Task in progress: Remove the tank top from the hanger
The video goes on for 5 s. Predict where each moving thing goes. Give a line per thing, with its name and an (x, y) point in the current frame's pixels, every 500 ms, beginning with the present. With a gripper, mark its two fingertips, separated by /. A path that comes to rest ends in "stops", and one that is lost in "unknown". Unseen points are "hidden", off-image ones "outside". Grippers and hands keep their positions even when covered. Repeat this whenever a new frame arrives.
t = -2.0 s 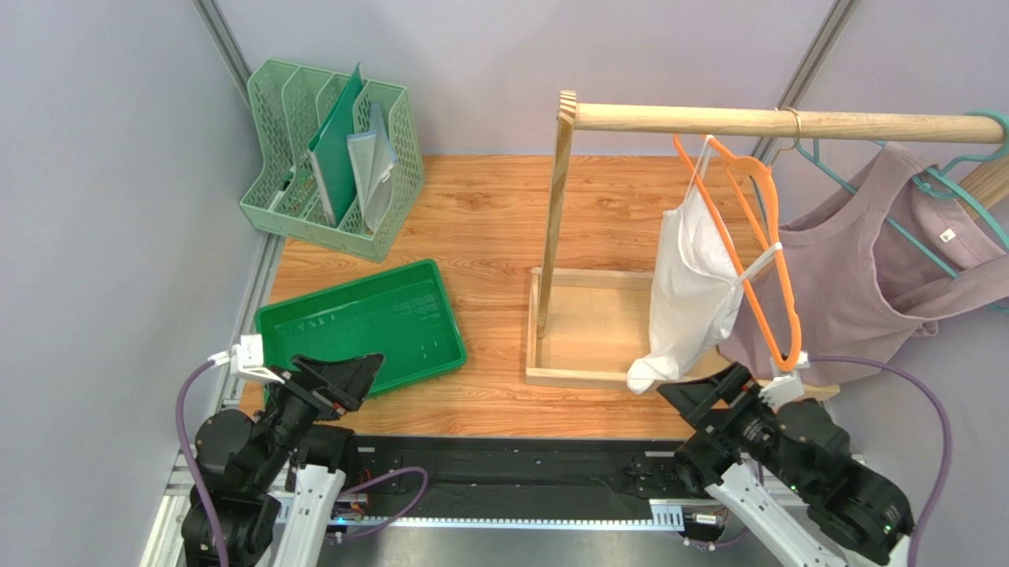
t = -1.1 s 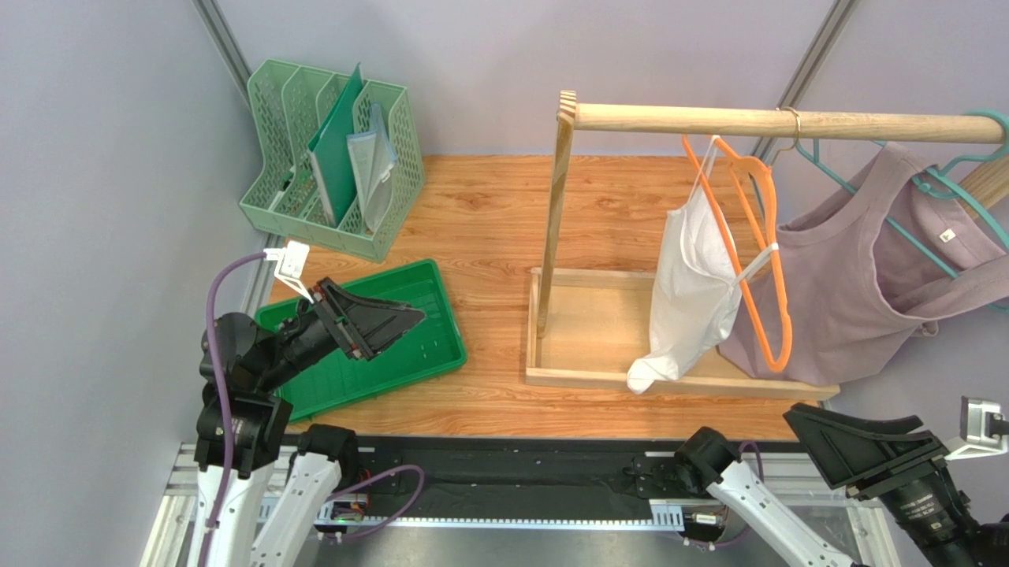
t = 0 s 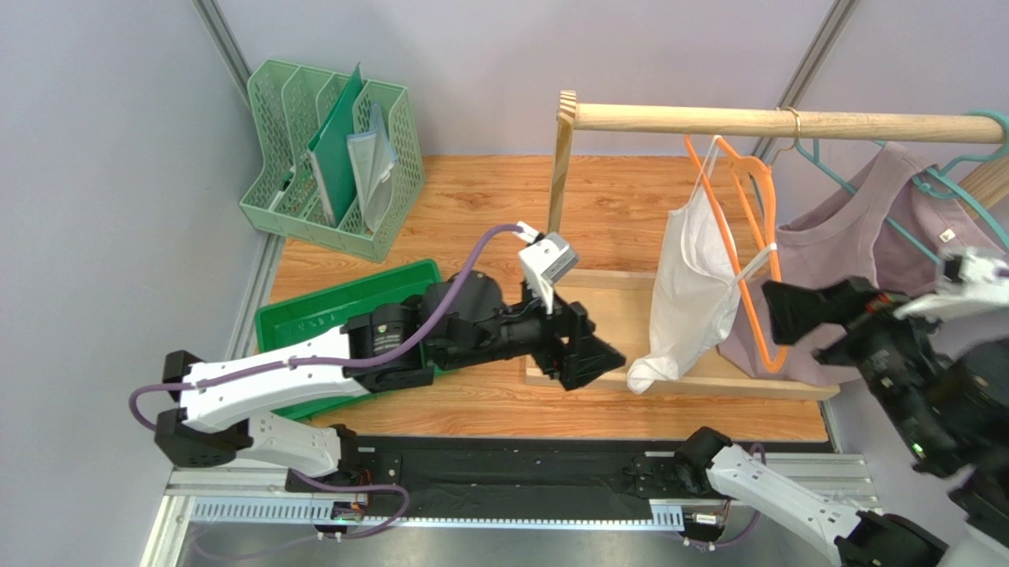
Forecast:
white tank top: (689, 291) (689, 291) (680, 293) (684, 296) (677, 292) (677, 290) (678, 308) (669, 362) (674, 373) stops
orange hanger: (744, 236) (746, 236) (722, 230) (731, 231) (725, 230) (729, 231) (743, 281) (711, 357) (724, 378) (726, 386) (725, 393)
robot's left gripper: (598, 328)/(626, 358) (546, 400)/(567, 428) (538, 417)/(561, 444) (527, 408)/(550, 434) (528, 410)/(546, 438) (525, 407)/(542, 435) (535, 396)/(552, 427) (615, 318)/(653, 353) (631, 297)/(663, 320) (643, 292)/(652, 298) (648, 293)/(648, 293)
robot's right gripper: (767, 281)/(827, 289) (726, 219)/(783, 220) (726, 205)/(753, 205) (737, 203)/(756, 204) (731, 212)/(736, 212) (747, 204)/(748, 204) (763, 270)/(764, 270) (722, 344)/(723, 344) (724, 357)/(725, 357) (726, 364)/(726, 363) (734, 376)/(734, 376)

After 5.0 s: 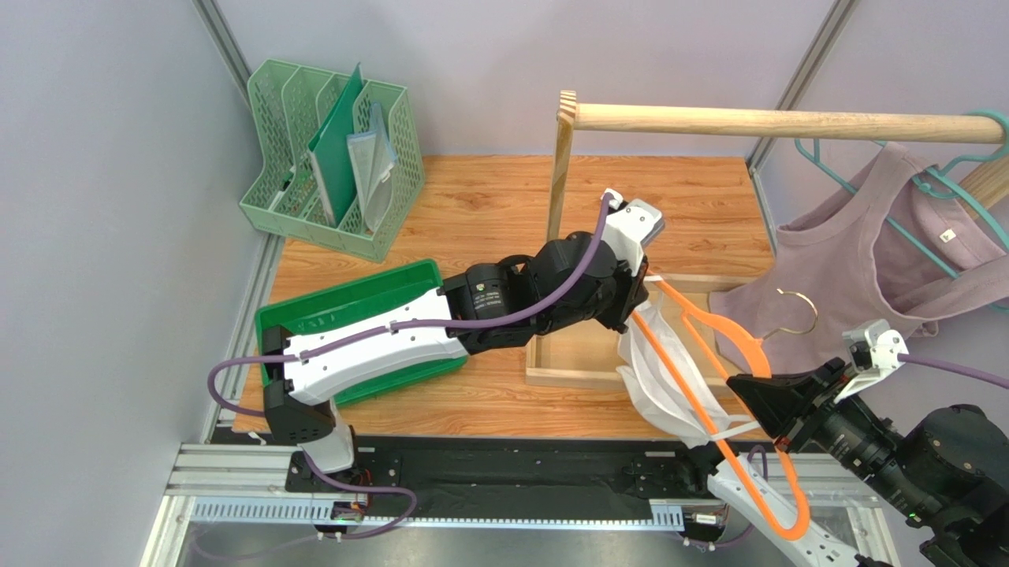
white tank top: (670, 375) (659, 369) (650, 364) (629, 371) (623, 362) stops
orange hanger: (725, 394) (714, 402) (736, 402) (721, 385) (685, 289) (661, 260) (654, 261) (647, 265) (644, 262) (655, 237) (661, 218)
robot's left gripper: (647, 294)/(647, 294) (629, 245)/(629, 245) (618, 245)/(618, 245) (616, 267)/(616, 267) (623, 283)/(623, 283) (640, 283)/(640, 283) (649, 296)/(652, 301) (647, 294)/(656, 312) (653, 307)/(653, 307) (653, 316)/(653, 316) (647, 316)/(647, 316)
robot's right gripper: (733, 376)/(734, 376) (739, 398)/(739, 398) (768, 407)/(768, 406) (738, 386)/(739, 386) (694, 295)/(694, 295) (671, 261)/(672, 261) (666, 261)/(666, 261) (660, 263)/(660, 263) (656, 265)/(657, 265) (664, 235)/(664, 235) (671, 216)/(672, 217)

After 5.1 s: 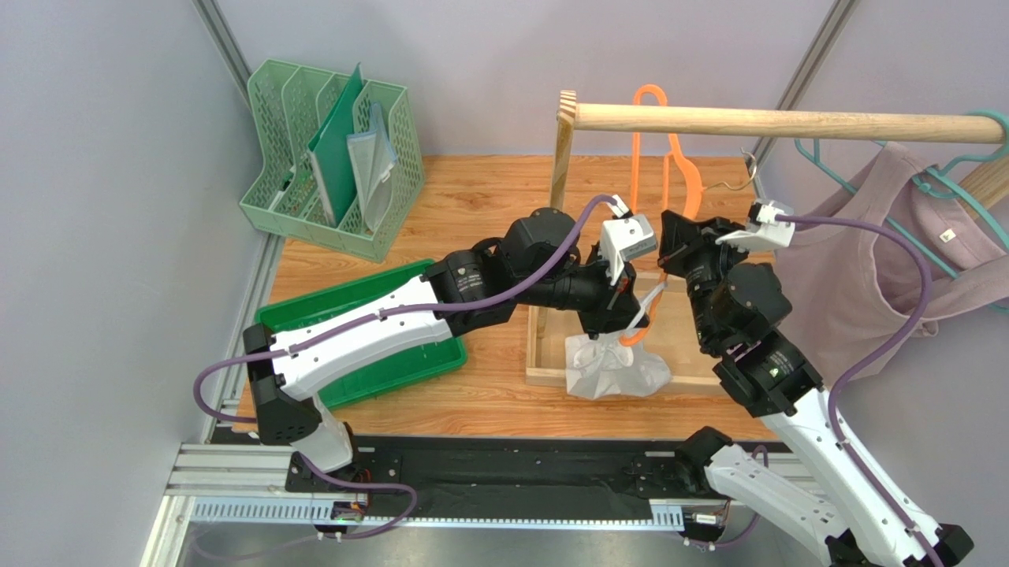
white tank top: (616, 365) (609, 365) (598, 365) (584, 361) (579, 364) (576, 367) (539, 354) (462, 319) (413, 302) (380, 297) (397, 327)
orange hanger: (662, 214) (679, 209) (709, 202) (700, 279) (707, 307) (695, 248) (676, 238) (680, 241) (688, 239) (695, 237) (695, 245)
robot's left gripper: (649, 321)/(649, 321) (647, 335)/(647, 335) (602, 341)/(602, 341) (555, 303)/(555, 303) (546, 314)/(546, 314) (531, 334)/(531, 334) (486, 301)/(486, 301) (407, 216)/(407, 216) (371, 178)/(371, 178) (359, 173)/(359, 173) (376, 252)/(376, 252)
robot's right gripper: (669, 215)/(669, 215) (677, 205)/(678, 206) (718, 207)/(718, 208) (697, 281)/(698, 281) (727, 303)/(727, 303) (704, 217)/(705, 217) (685, 215)/(685, 215) (687, 233)/(693, 233) (669, 256)/(686, 255) (662, 266)/(696, 263) (664, 290)/(711, 284)

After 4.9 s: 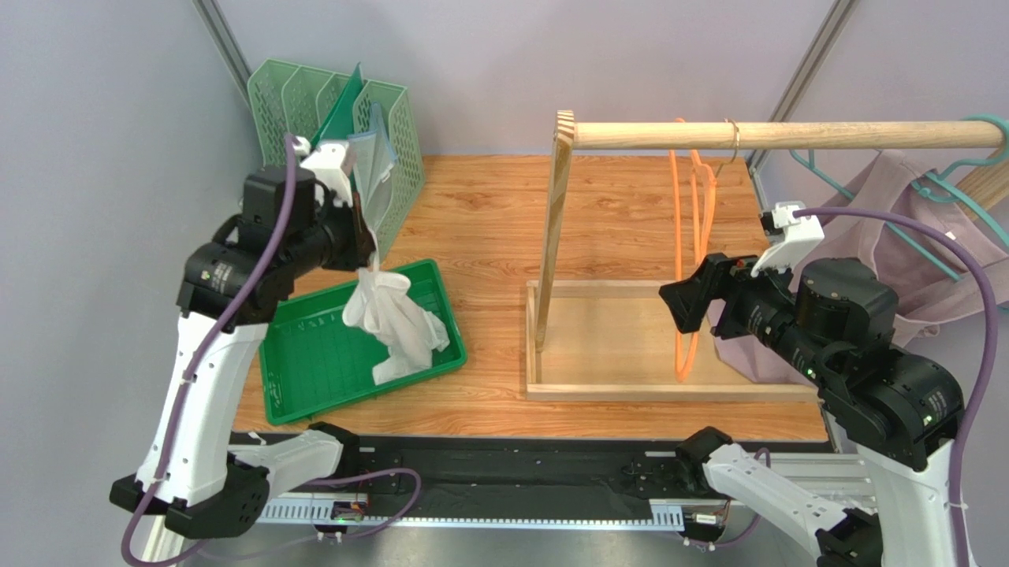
white tank top: (396, 324) (404, 349) stops
robot's left gripper: (375, 243)/(375, 243) (415, 329)/(415, 329) (409, 326)/(418, 324) (370, 299)/(400, 295) (439, 315)/(460, 322) (522, 375)/(535, 396) (520, 400)/(528, 425) (512, 394)/(520, 423) (516, 400)/(524, 429) (530, 409)/(541, 434) (544, 414)/(558, 435)
robot's right gripper: (663, 289)/(710, 283) (670, 294)/(718, 289) (674, 301)/(722, 297) (674, 302)/(722, 297) (678, 303)/(727, 300) (686, 350)/(723, 344) (801, 249)/(865, 270) (855, 195)/(930, 217) (903, 222)/(975, 262) (879, 211)/(925, 260) (882, 253)/(893, 304)

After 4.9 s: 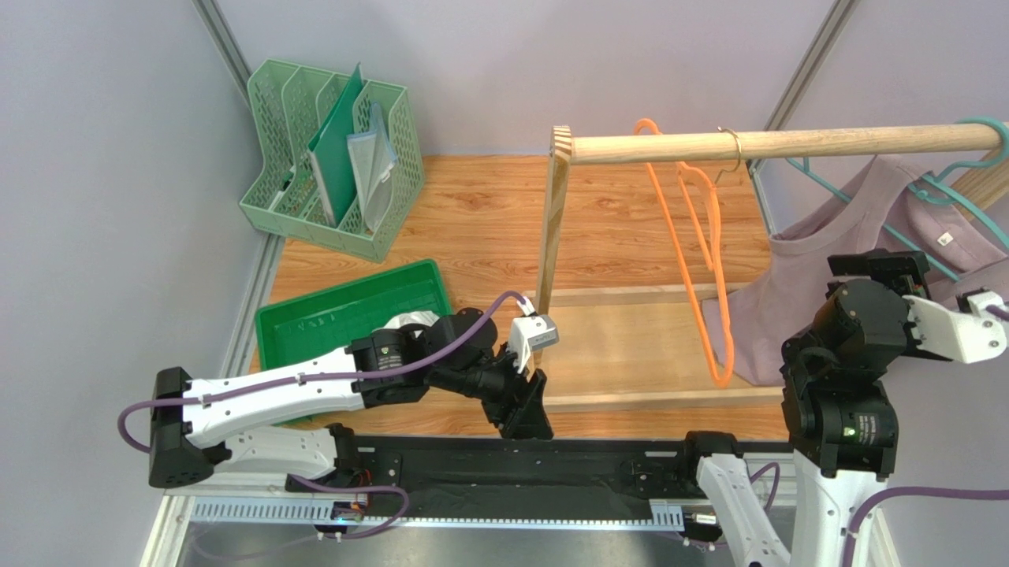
mauve tank top: (855, 279) (855, 279) (855, 279) (855, 279) (855, 279) (855, 282) (844, 286) (830, 291) (823, 280) (806, 289) (788, 321)
teal hanger: (925, 213) (925, 213) (925, 213) (925, 213) (925, 213) (916, 211) (900, 213) (878, 217) (871, 204) (856, 217) (822, 257)
robot's left gripper: (540, 412)/(553, 434) (535, 408)/(550, 428) (510, 394)/(529, 411) (506, 400)/(526, 416) (497, 403)/(517, 418) (502, 403)/(522, 418) (496, 401)/(515, 416) (482, 402)/(499, 418) (473, 407)/(488, 423) (464, 407)/(477, 425) (463, 413)/(475, 432)
robot's right gripper: (881, 251)/(898, 302) (916, 241)/(917, 293) (975, 222)/(963, 277) (1006, 218)/(986, 268) (1004, 199)/(986, 236) (997, 197)/(993, 205) (981, 191)/(977, 199) (959, 196)/(956, 200) (949, 179)/(946, 182) (945, 192)/(942, 195) (902, 239)/(901, 242)

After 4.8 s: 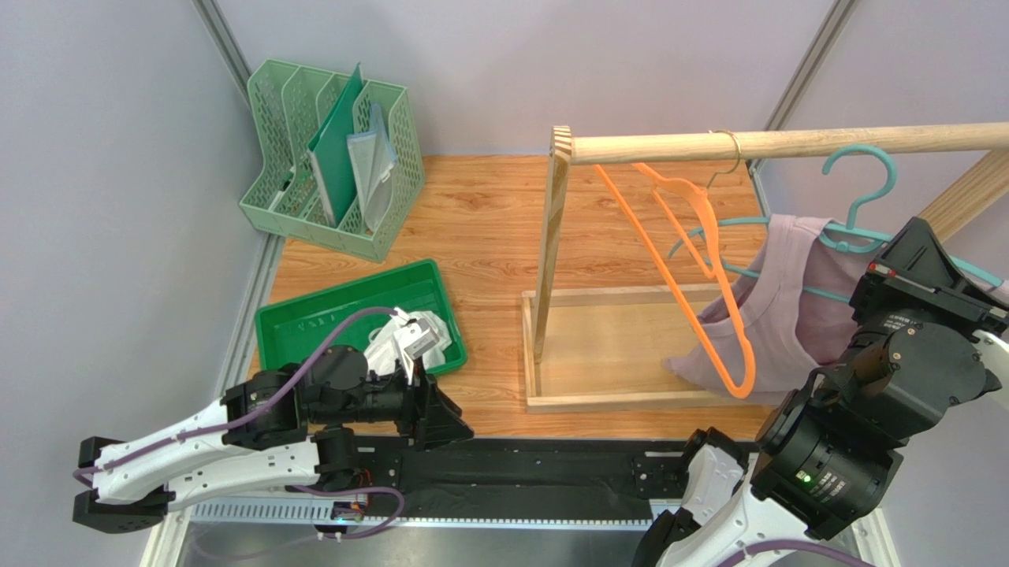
orange hanger: (687, 260) (707, 246) (696, 253) (692, 249) (679, 247) (666, 246) (672, 248) (685, 253) (691, 251) (681, 252) (679, 249)
mauve tank top: (801, 312) (760, 339) (732, 349) (708, 335) (674, 315) (640, 308) (623, 306) (605, 307) (596, 309) (599, 316) (603, 323)
teal hanger: (840, 250) (782, 271) (729, 281) (683, 261) (638, 241) (594, 233) (568, 236) (547, 241) (539, 246) (541, 258) (546, 268)
robot's left gripper: (463, 412)/(475, 431) (457, 414)/(469, 433) (457, 385)/(475, 405) (459, 324)/(480, 332) (469, 258)/(486, 258) (512, 221)/(528, 225) (550, 234)/(561, 241) (555, 248)/(555, 248) (547, 250)/(547, 250) (554, 260)/(554, 260) (564, 277)/(564, 277)
robot's right gripper: (923, 226)/(921, 228) (839, 243)/(839, 245) (767, 239)/(767, 241) (695, 210)/(695, 212) (649, 196)/(649, 197) (608, 187)/(608, 188) (590, 195)/(590, 196) (594, 204)/(594, 216) (602, 279)/(618, 296) (593, 269)/(620, 260) (590, 248)/(607, 240)

